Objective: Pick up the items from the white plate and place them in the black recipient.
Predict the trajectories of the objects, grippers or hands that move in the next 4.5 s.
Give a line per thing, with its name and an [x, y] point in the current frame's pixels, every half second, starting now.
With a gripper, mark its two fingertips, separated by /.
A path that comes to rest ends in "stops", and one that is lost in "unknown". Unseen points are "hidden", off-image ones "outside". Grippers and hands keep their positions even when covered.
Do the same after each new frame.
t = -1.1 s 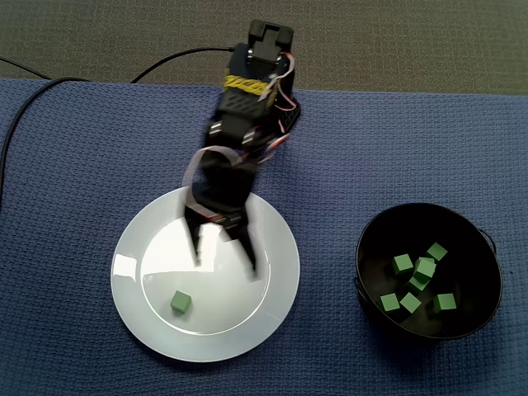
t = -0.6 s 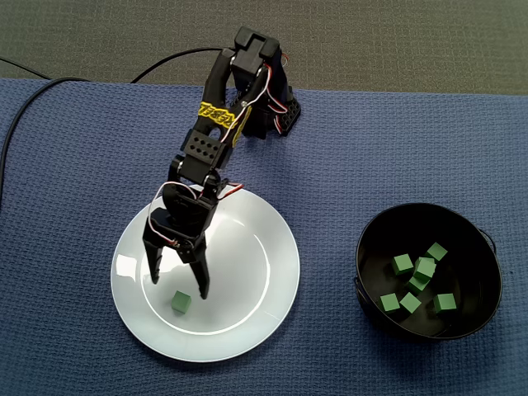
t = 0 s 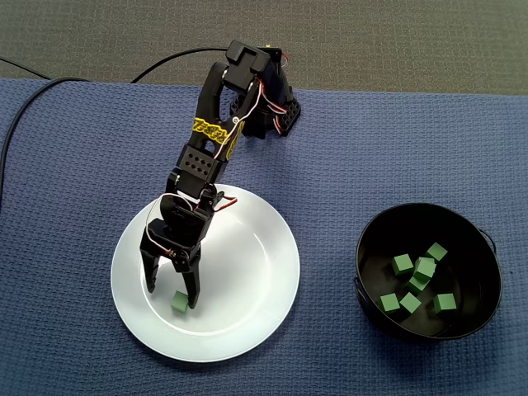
green cube: [180, 302] [165, 285] [252, 252] [402, 251] [395, 280] [394, 286] stops
green cube: [424, 270] [424, 270] [424, 270] [431, 274] [449, 283] stops
gripper: [148, 294]/[171, 310] [163, 303]/[165, 305] [251, 225]/[251, 225] [404, 257]/[406, 259] [386, 217]/[443, 219] [237, 199]/[284, 206] [253, 223]/[266, 225] [249, 217]/[255, 218] [271, 199]/[279, 200] [271, 176]/[278, 175]

